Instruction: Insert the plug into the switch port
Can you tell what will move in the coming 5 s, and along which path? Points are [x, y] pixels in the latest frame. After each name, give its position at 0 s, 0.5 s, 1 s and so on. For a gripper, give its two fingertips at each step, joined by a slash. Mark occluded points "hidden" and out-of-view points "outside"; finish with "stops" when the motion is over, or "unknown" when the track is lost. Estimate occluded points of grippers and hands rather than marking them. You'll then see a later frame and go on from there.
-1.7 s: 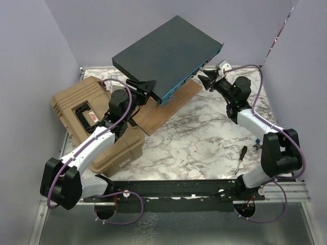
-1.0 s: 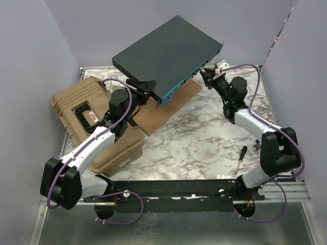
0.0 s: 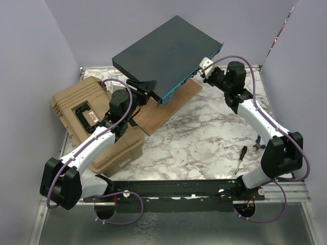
robot's right gripper: [202, 70]/[203, 69] [204, 72]/[206, 68] [201, 75]/[205, 70] [201, 69]/[205, 65] [200, 71]/[204, 68] [201, 69]/[204, 66] [201, 69]/[202, 68] [202, 70]/[202, 69] [203, 71]/[204, 70] [205, 72]/[205, 70] [211, 71]/[212, 66]

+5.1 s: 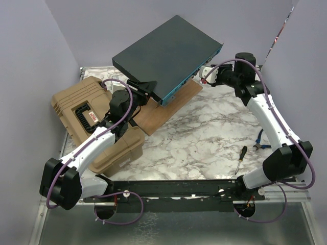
robot's right gripper: [211, 72]/[212, 67] [205, 83]/[208, 77] [204, 76]/[208, 70] [203, 75]/[206, 70] [203, 72]/[205, 69] [203, 71]/[204, 69] [204, 72]/[204, 71] [200, 70]/[201, 69] [199, 71]/[199, 70] [198, 69]/[199, 68] [195, 66]/[196, 65]

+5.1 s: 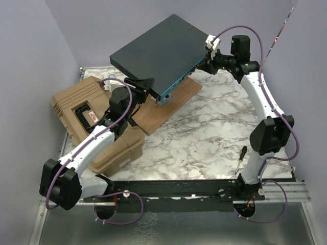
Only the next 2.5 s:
robot's left gripper: [151, 86]/[153, 79] [152, 87]/[155, 80] [150, 91]/[154, 83] [129, 88]/[137, 78] [87, 100]/[101, 92] [74, 117]/[90, 109]
robot's right gripper: [195, 66]/[196, 65] [196, 66]/[198, 63] [198, 61]/[206, 54] [224, 65]/[249, 56] [258, 91]/[285, 92] [257, 116]/[279, 119]

